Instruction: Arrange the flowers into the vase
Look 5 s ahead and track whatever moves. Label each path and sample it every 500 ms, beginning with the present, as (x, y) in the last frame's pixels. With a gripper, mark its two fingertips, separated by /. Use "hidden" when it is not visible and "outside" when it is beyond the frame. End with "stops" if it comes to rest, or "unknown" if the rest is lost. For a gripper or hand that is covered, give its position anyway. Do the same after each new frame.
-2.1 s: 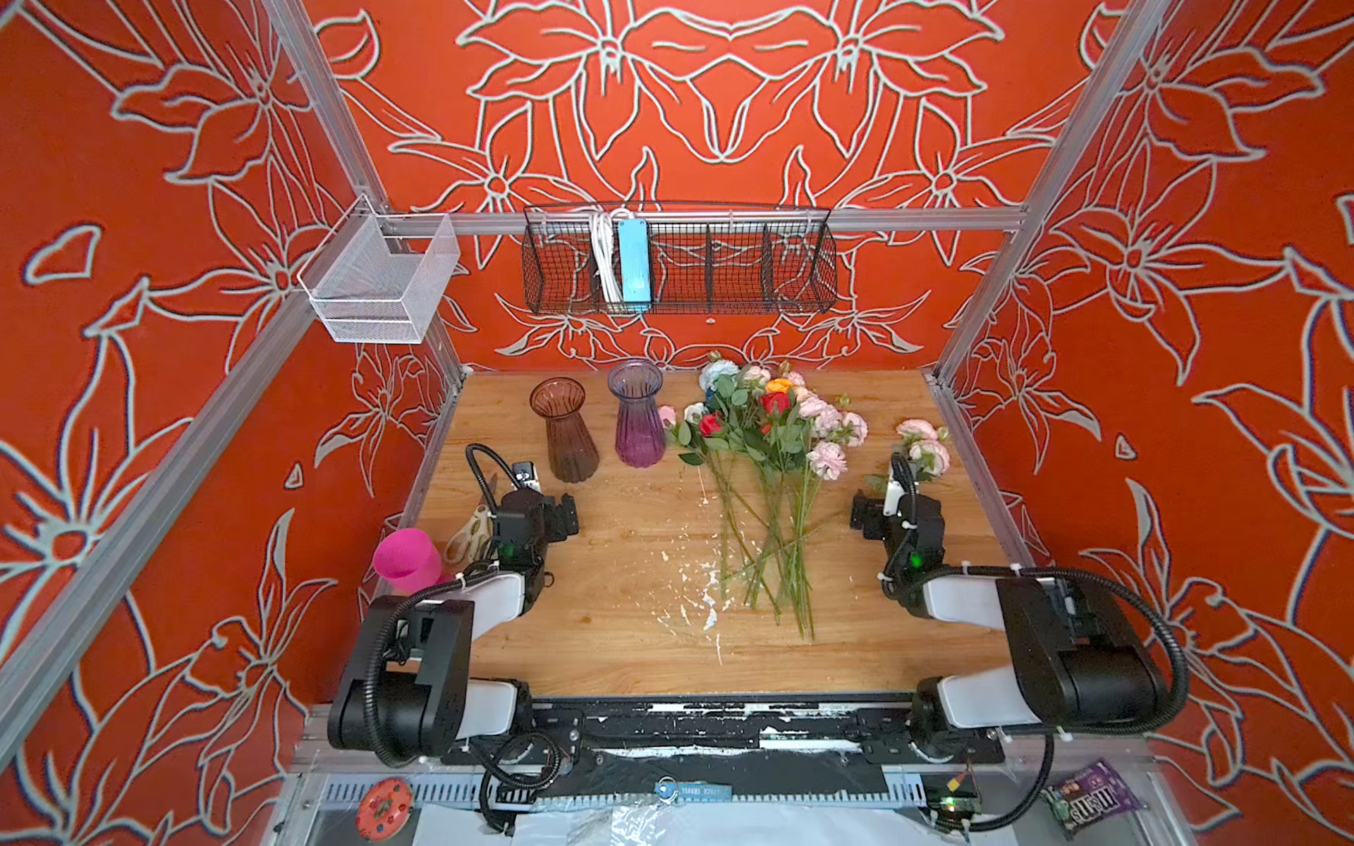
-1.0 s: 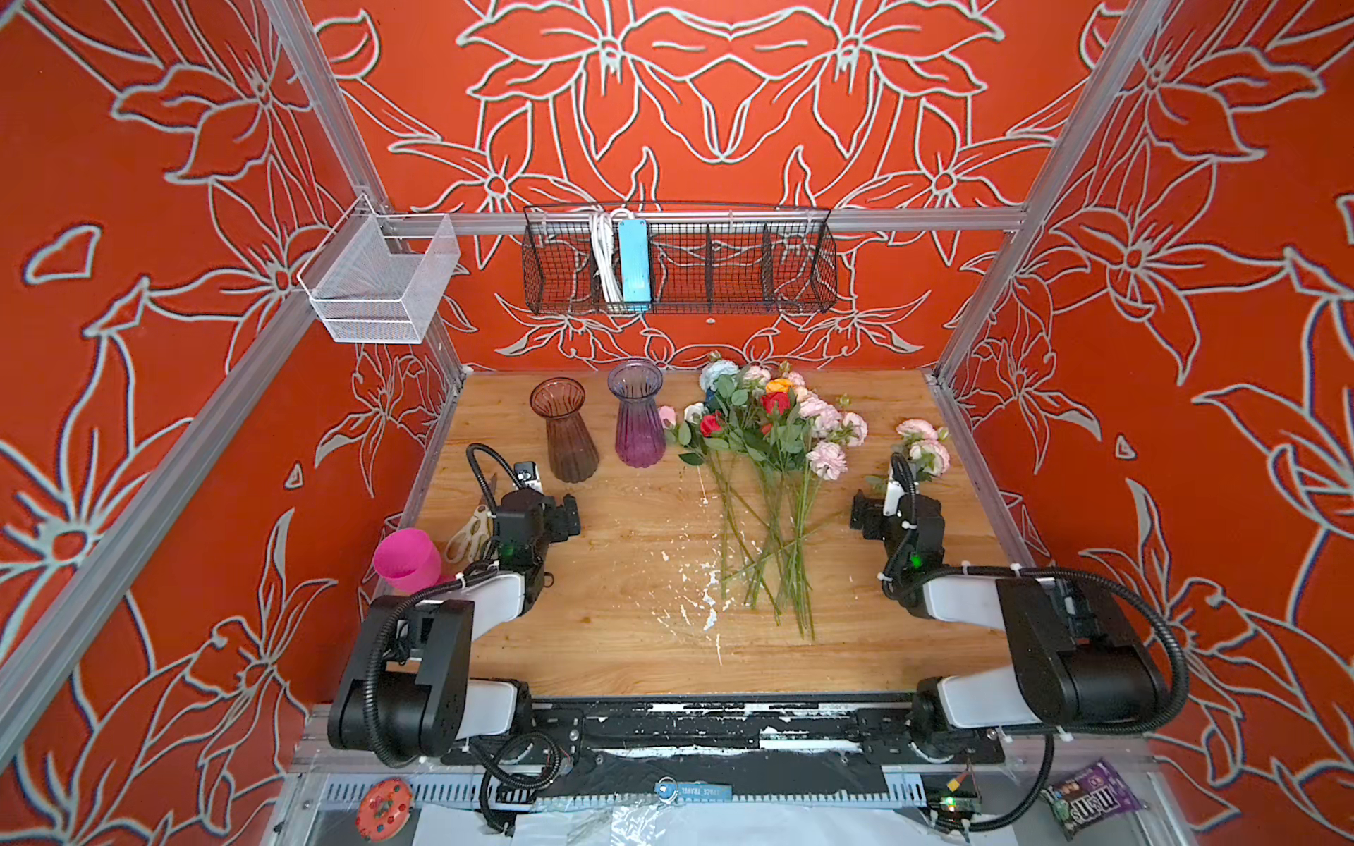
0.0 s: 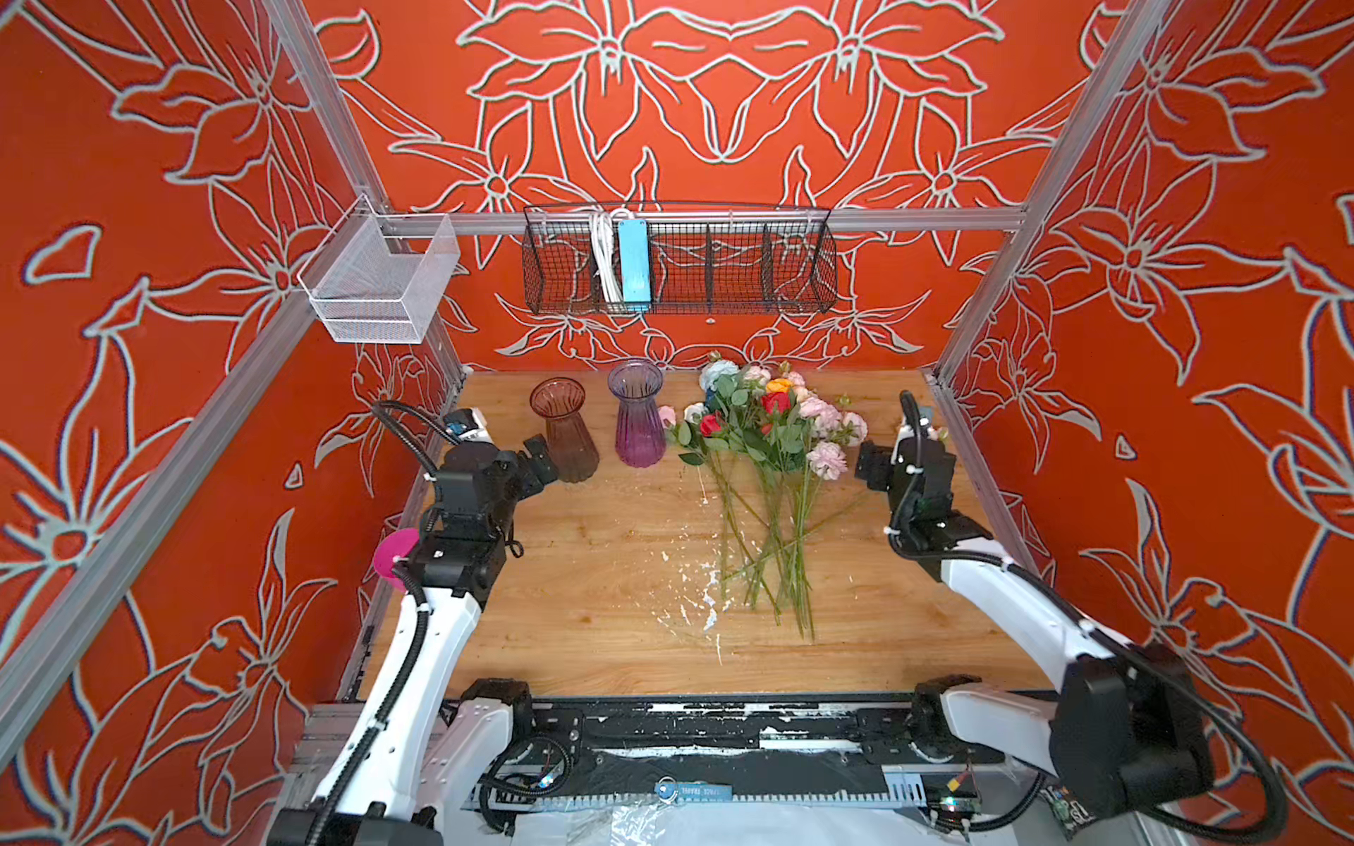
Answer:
brown ribbed glass vase: (565, 429) (565, 429) (565, 429) (565, 429) (565, 429) (568, 430) (574, 450) (599, 489) (658, 516) (670, 521) (667, 524)
long-stemmed leafy pink flower: (853, 493) (853, 493) (853, 493) (853, 493) (853, 493) (853, 493) (853, 493) (853, 493) (853, 493) (853, 493) (867, 469)
left gripper: (544, 444)/(554, 472) (548, 398)/(561, 423) (544, 385)/(554, 406) (537, 389)/(550, 410) (542, 385)/(552, 408) (543, 395)/(554, 404) (548, 417)/(556, 421) (572, 452)/(581, 457) (633, 478)/(641, 483) (644, 484)/(654, 489) (644, 463)/(653, 481)
right gripper: (863, 448)/(859, 474) (880, 444)/(876, 476) (865, 465)/(861, 493) (865, 474)/(861, 499) (867, 467)/(863, 495) (864, 474)/(860, 499) (862, 472)/(857, 497) (859, 474)/(853, 497) (855, 484)/(849, 503) (851, 492)/(848, 505) (862, 479)/(860, 487)

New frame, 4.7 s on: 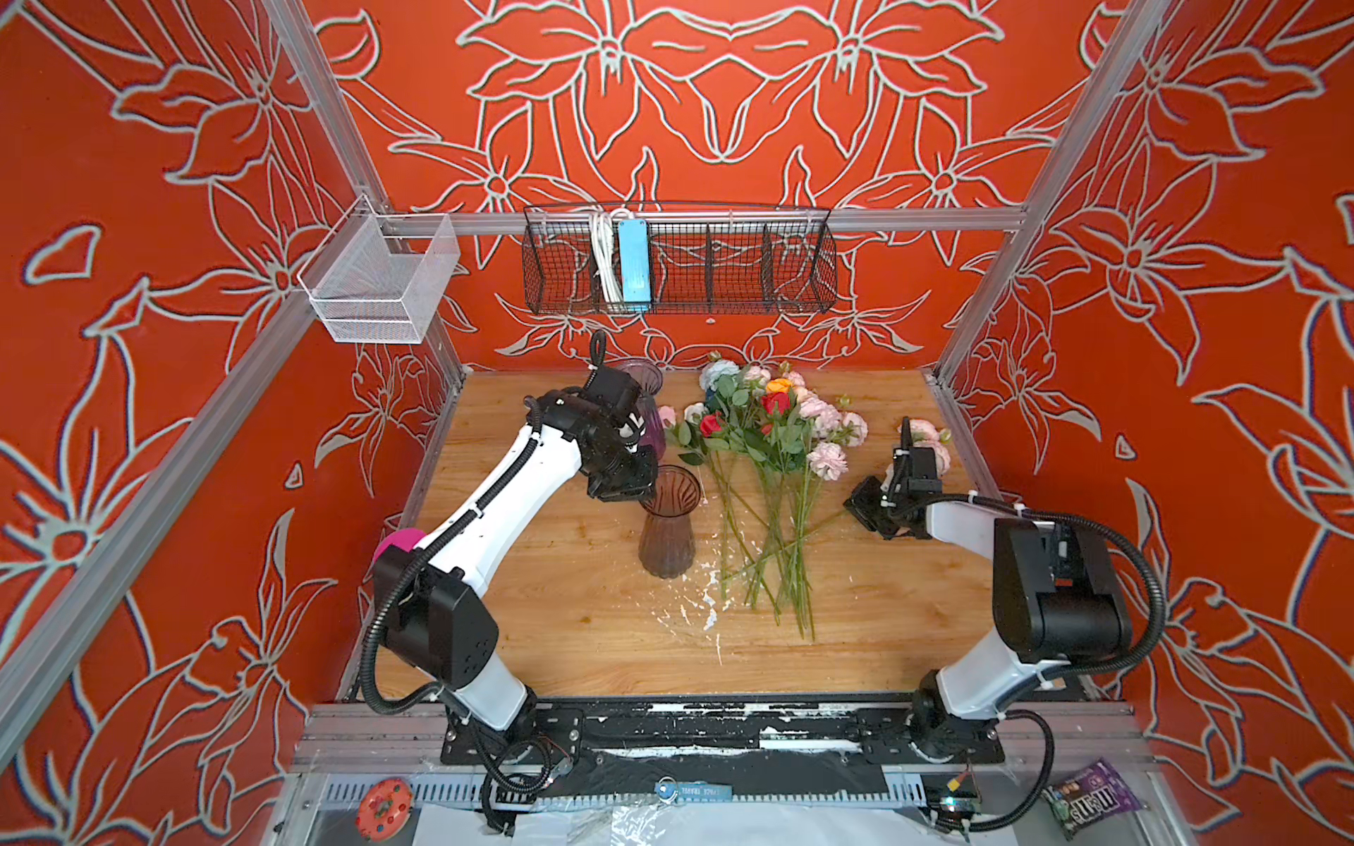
long-stemmed leafy pink flower: (853, 493) (880, 448) (932, 383) (859, 301) (745, 252) (661, 324) (621, 375) (636, 371) stops
left gripper: (643, 484)/(654, 489) (645, 444)/(652, 474) (645, 436)/(650, 467) (623, 445)/(627, 480) (601, 455)/(606, 494) (609, 453)/(611, 493) (617, 458)/(617, 496) (559, 465)/(594, 476) (557, 465)/(587, 460) stops
right gripper: (850, 497)/(848, 505) (872, 463)/(870, 472) (900, 423)/(896, 432) (826, 368)/(822, 377) (725, 335)/(722, 343) (674, 383)/(675, 403) (665, 416)/(674, 450) (759, 433)/(761, 465) (812, 465)/(810, 494) (812, 482)/(811, 501) (812, 480)/(811, 490)

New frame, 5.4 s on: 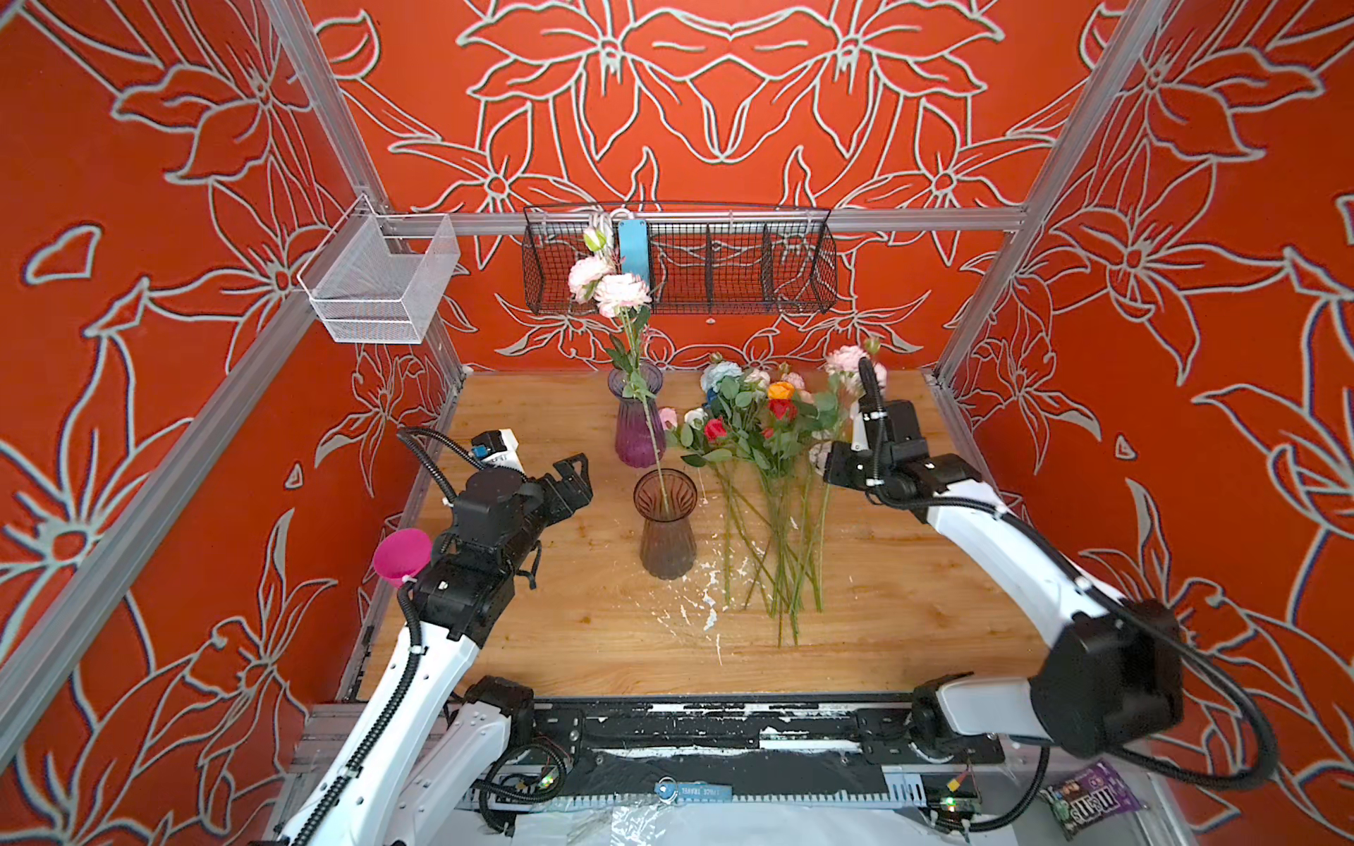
leafy pink flower: (834, 450) (856, 415) (847, 386) (830, 380) (831, 384) (810, 389) (753, 304) (724, 347) (702, 389) (679, 417) (671, 418)
left gripper: (567, 463)/(586, 455) (582, 463)/(610, 463) (658, 474)/(696, 491) (753, 480)/(784, 500) (794, 474)/(809, 484) (787, 461)/(795, 467) (715, 396)/(725, 401) (693, 422)/(702, 426) (680, 446)/(689, 450) (666, 459)/(677, 463) (600, 450)/(639, 451)
right gripper: (827, 463)/(825, 472) (843, 445)/(840, 453) (829, 433)/(824, 440) (813, 440)/(806, 447) (814, 446)/(806, 454) (840, 453)/(817, 463) (892, 469)/(861, 473) (891, 479)/(858, 481) (884, 485)/(850, 486) (876, 489)/(842, 489) (848, 495)/(830, 501)

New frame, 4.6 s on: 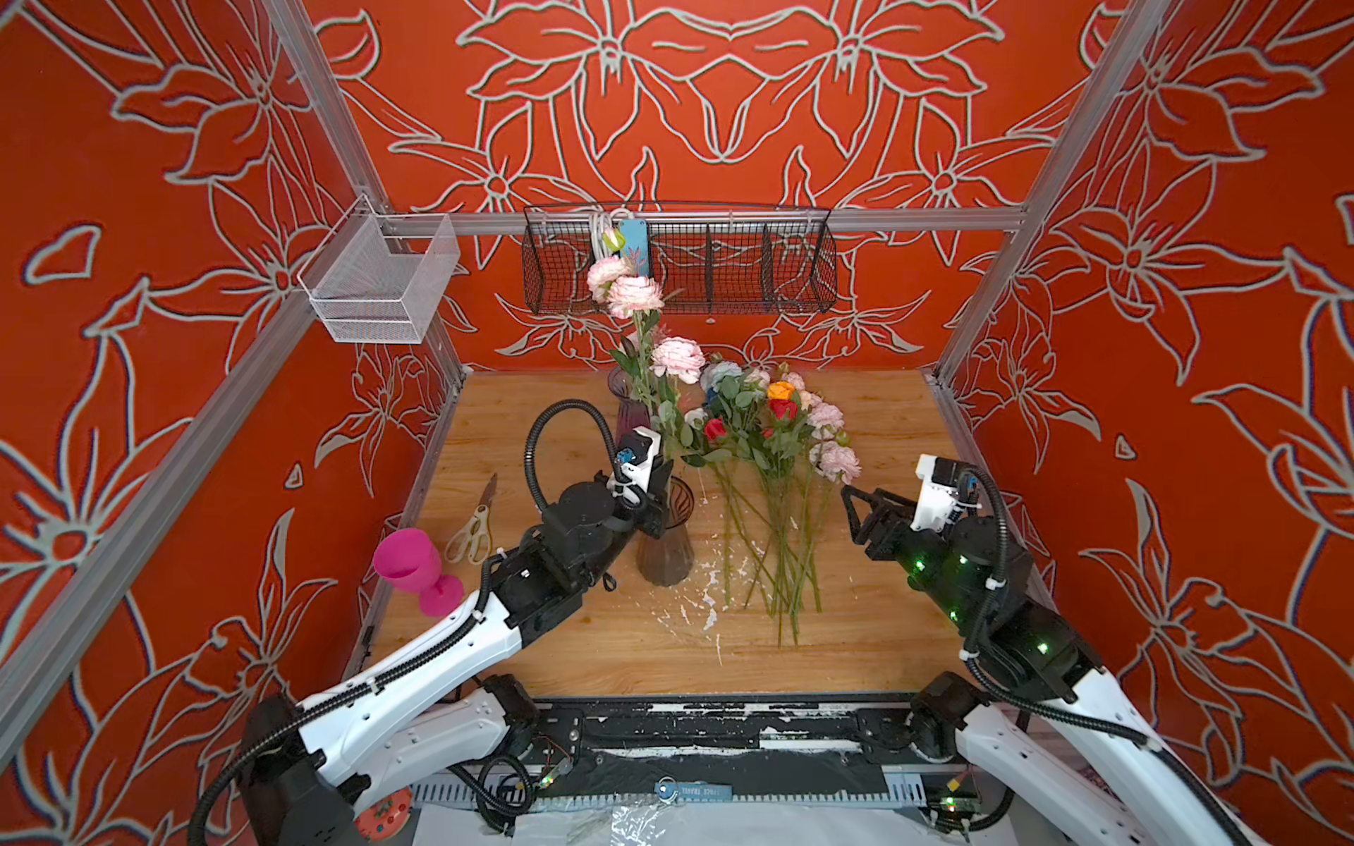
pink flower with two spread blooms: (810, 501) (810, 501) (810, 501) (822, 492) (867, 450) (886, 406) (823, 394) (746, 399) (716, 390) (680, 378) (631, 358)
left gripper: (656, 450)/(673, 459) (580, 450)/(626, 448) (577, 433)/(603, 421) (565, 429)/(582, 415) (563, 419)/(584, 405) (628, 419)/(652, 427) (691, 443)/(713, 466) (724, 465)/(746, 491) (718, 467)/(738, 486) (697, 458)/(710, 466) (658, 421)/(669, 425)
right gripper: (876, 489)/(842, 489) (838, 497)/(825, 505) (829, 494)/(822, 505) (829, 489)/(825, 499) (864, 457)/(860, 464) (879, 419)/(873, 426) (818, 411)/(811, 418) (747, 415)/(740, 421) (752, 424)/(744, 432) (818, 445)/(803, 460) (875, 476)/(851, 485)

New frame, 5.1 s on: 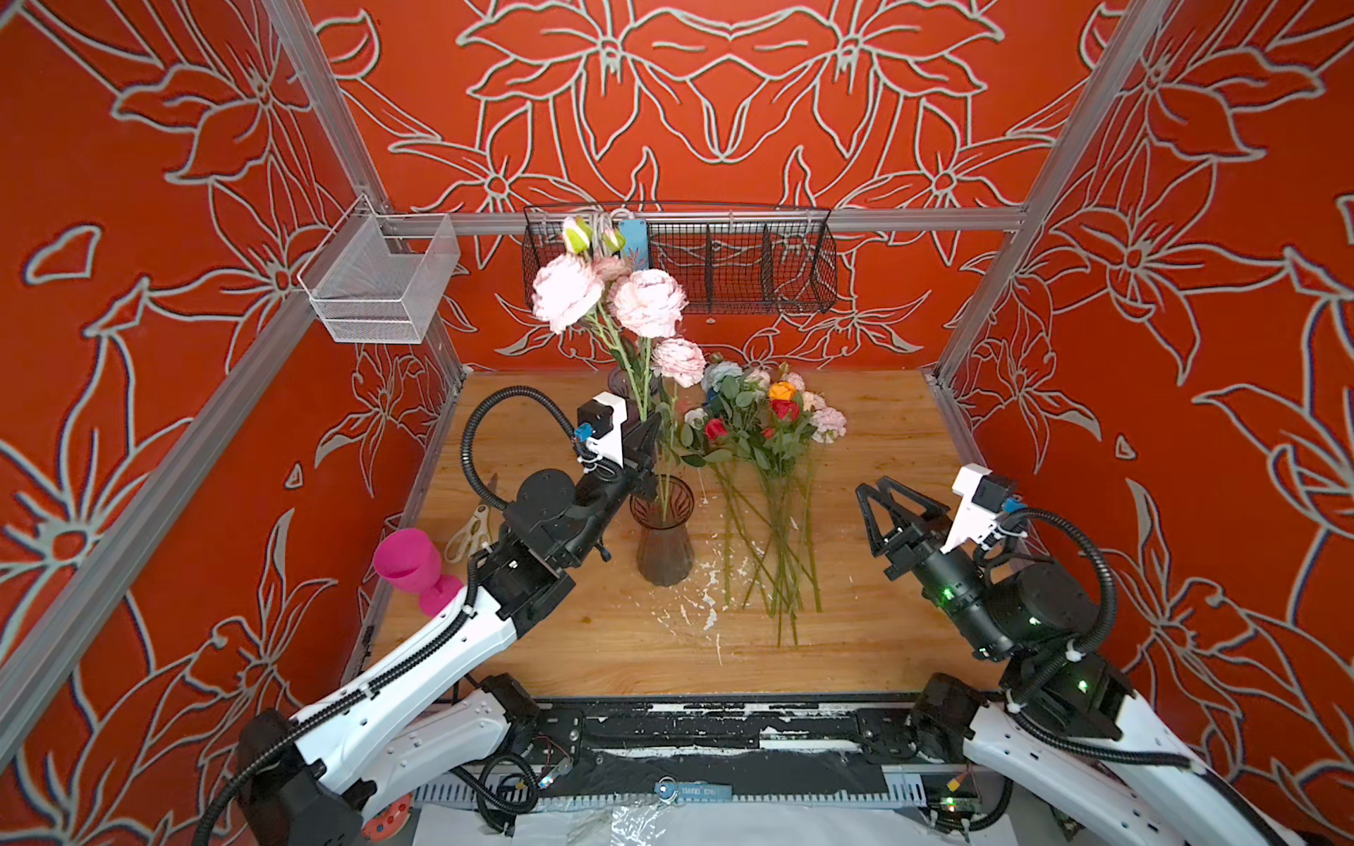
pink flower with two spread blooms: (624, 355) (643, 378) (643, 393) (671, 459) stops
pink flower with bare stem: (812, 489) (812, 489) (812, 489) (812, 489) (812, 489) (812, 489) (812, 489) (812, 489) (812, 489) (817, 491) (841, 477)
left gripper: (652, 415)/(662, 419) (655, 431)/(666, 436) (654, 438)/(664, 442) (641, 448)/(675, 459) (561, 442)/(611, 448) stops
right gripper: (882, 480)/(857, 489) (869, 484)/(840, 492) (855, 484)/(825, 495) (844, 486)/(815, 495) (855, 480)/(817, 480) (833, 485)/(808, 496) (810, 490)/(799, 513) (804, 498)/(799, 515) (802, 505)/(800, 514) (806, 510)/(802, 518) (833, 506)/(828, 515)

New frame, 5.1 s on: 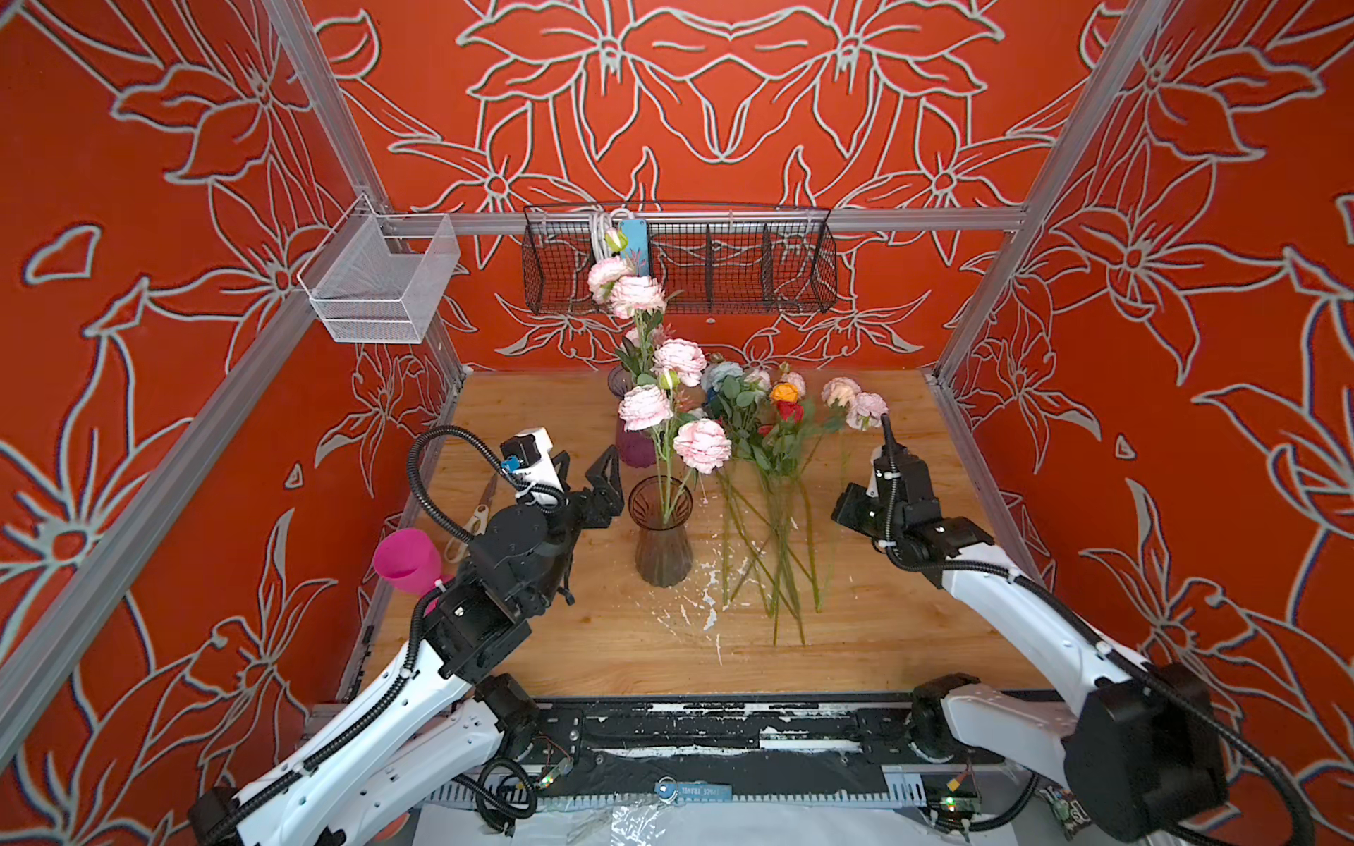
pink flower with bare stem: (846, 474) (867, 489) (874, 470) (854, 445) (850, 481) (850, 491) (850, 491) (847, 453) (842, 389) (741, 361) (651, 380)
left gripper: (567, 450)/(616, 446) (567, 450)/(616, 446) (565, 450)/(613, 446) (572, 447)/(621, 452) (592, 446)/(641, 464) (619, 450)/(666, 469) (624, 450)/(671, 471) (633, 456)/(676, 481) (648, 464)/(686, 495) (665, 472)/(696, 517) (665, 470)/(691, 511)
right gripper: (838, 505)/(834, 514) (859, 516)/(855, 525) (876, 510)/(872, 518) (878, 476)/(872, 483) (866, 464)/(858, 474) (851, 500)/(839, 516) (846, 514)/(836, 524) (838, 496)/(831, 503) (829, 464)/(822, 470) (754, 470)/(747, 476) (694, 498)/(688, 504)

